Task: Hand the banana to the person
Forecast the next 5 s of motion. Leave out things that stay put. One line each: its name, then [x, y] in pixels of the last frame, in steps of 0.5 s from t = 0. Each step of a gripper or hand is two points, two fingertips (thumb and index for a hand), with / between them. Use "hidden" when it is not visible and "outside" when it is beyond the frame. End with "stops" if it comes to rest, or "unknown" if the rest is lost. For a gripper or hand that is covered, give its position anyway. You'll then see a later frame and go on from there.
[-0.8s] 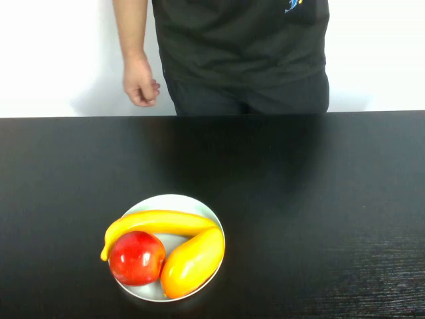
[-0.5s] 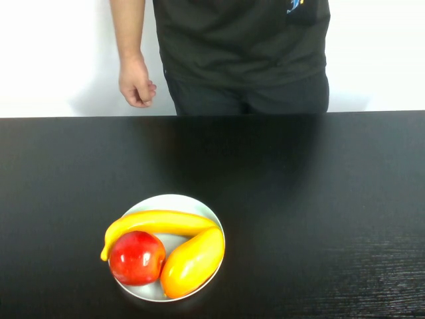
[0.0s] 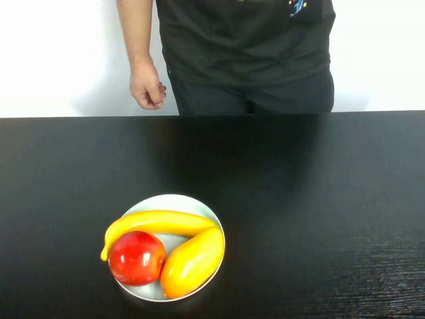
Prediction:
yellow banana: [155, 225] [155, 225] [155, 225] [155, 225] [155, 225] [155, 225] [155, 225] [155, 225] [154, 223] [148, 212] [142, 202]
hand on the left: [159, 105]/[154, 108] [147, 110]/[141, 112] [160, 110]/[155, 112] [158, 111]/[152, 115] [155, 112]/[149, 116] [156, 112]/[149, 116] [156, 111]/[149, 115] [155, 112]/[147, 116] [154, 113]/[145, 116] outside outside
hand on the right: outside outside [332, 76]/[335, 82] [329, 63]/[329, 62] [329, 48]/[328, 48] [331, 45]/[329, 47] [332, 50]/[330, 52] [332, 54]/[330, 58] [333, 59]/[330, 63] stops
robot's left gripper: outside outside outside outside [14, 271]/[14, 271] [87, 211]/[87, 211] [162, 211]/[162, 217] [176, 206]/[172, 239] [180, 204]/[175, 235] [178, 218]/[175, 239] [174, 199]/[170, 217]

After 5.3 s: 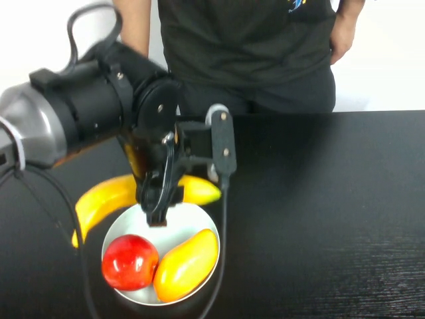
yellow banana: [138, 195] [173, 150] [208, 105] [223, 99] [233, 106] [238, 118] [238, 132] [241, 129] [239, 127] [235, 128] [232, 127]
hand on the left: outside outside [198, 157]/[247, 171] [200, 153]/[245, 160] [195, 150]/[240, 142] [190, 143]/[239, 145] [204, 136]/[238, 152] [223, 126]/[244, 133] [220, 122]/[242, 120] [213, 124]/[237, 121] [210, 124]/[234, 122]
robot's left gripper: [168, 183]/[167, 204] [189, 100]/[193, 125] [229, 57]/[231, 84] [246, 84]/[248, 105] [256, 90]/[260, 113] [254, 90]/[261, 120] [253, 83]/[262, 118] [208, 80]/[209, 82] [59, 186]/[59, 186] [65, 204]/[65, 204] outside

